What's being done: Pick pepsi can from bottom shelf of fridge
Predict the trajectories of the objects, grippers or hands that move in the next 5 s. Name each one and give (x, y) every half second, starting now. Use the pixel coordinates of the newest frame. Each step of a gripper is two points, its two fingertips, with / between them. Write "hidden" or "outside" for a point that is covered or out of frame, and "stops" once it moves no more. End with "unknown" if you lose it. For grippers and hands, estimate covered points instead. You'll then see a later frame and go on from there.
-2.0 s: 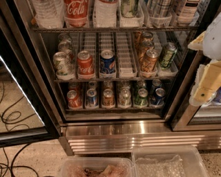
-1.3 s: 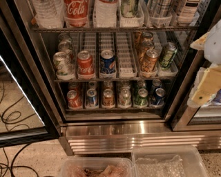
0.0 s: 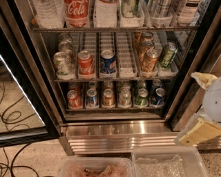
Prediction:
robot gripper: (175, 142)/(192, 74) (152, 135)/(191, 89) (138, 122)/(189, 93) (137, 119)/(190, 93) (117, 130)/(170, 103) (102, 130)/(151, 104) (103, 128)/(152, 103) (112, 119)/(164, 99) (117, 111)/(171, 94) (122, 104)/(178, 89) (126, 103)/(180, 95)

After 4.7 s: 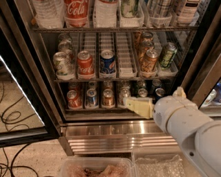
robot gripper: (124, 101)/(180, 88) (126, 104)/(180, 99) (129, 108)/(181, 110) (132, 112)/(182, 119) (136, 117)/(185, 126) (140, 121)/(188, 131) (144, 124)/(190, 130) (143, 125)/(186, 128) (140, 126)/(180, 129) (132, 129)/(175, 129) (123, 131)/(167, 132)

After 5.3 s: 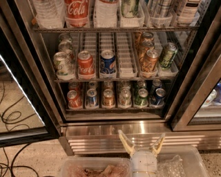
robot gripper: (120, 131)/(164, 134) (121, 132)/(165, 136) (122, 131)/(164, 133) (123, 126)/(164, 126) (123, 121)/(163, 121) (126, 117)/(166, 118) (128, 113)/(168, 116) (131, 114)/(169, 118) (132, 114)/(170, 117) (133, 113)/(171, 115) (134, 109)/(172, 113)

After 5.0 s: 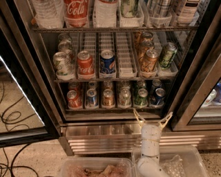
robot gripper: (134, 109)/(172, 113) (136, 108)/(169, 111) (138, 107)/(166, 109) (140, 107)/(163, 108) (140, 106)/(163, 108) (140, 106)/(162, 108) (144, 106)/(159, 107) (145, 105)/(161, 106) (144, 104)/(162, 105) (144, 101)/(161, 103) (147, 99)/(163, 102)

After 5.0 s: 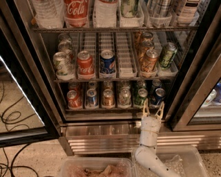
robot gripper: (147, 99)/(163, 102) (147, 98)/(163, 101) (148, 97)/(163, 100) (149, 96)/(163, 99) (149, 96)/(164, 99) (150, 95)/(165, 99) (150, 95)/(166, 100) (149, 96)/(165, 100) (149, 97)/(165, 101) (149, 97)/(168, 102) (150, 97)/(165, 101)

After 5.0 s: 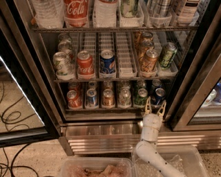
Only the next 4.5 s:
robot gripper: (150, 97)/(165, 101) (150, 93)/(166, 97) (150, 91)/(165, 94) (151, 91)/(166, 94) (151, 91)/(166, 94) (152, 90)/(167, 94) (152, 89)/(167, 93) (152, 89)/(167, 92) (152, 90)/(168, 93) (153, 91)/(168, 94)

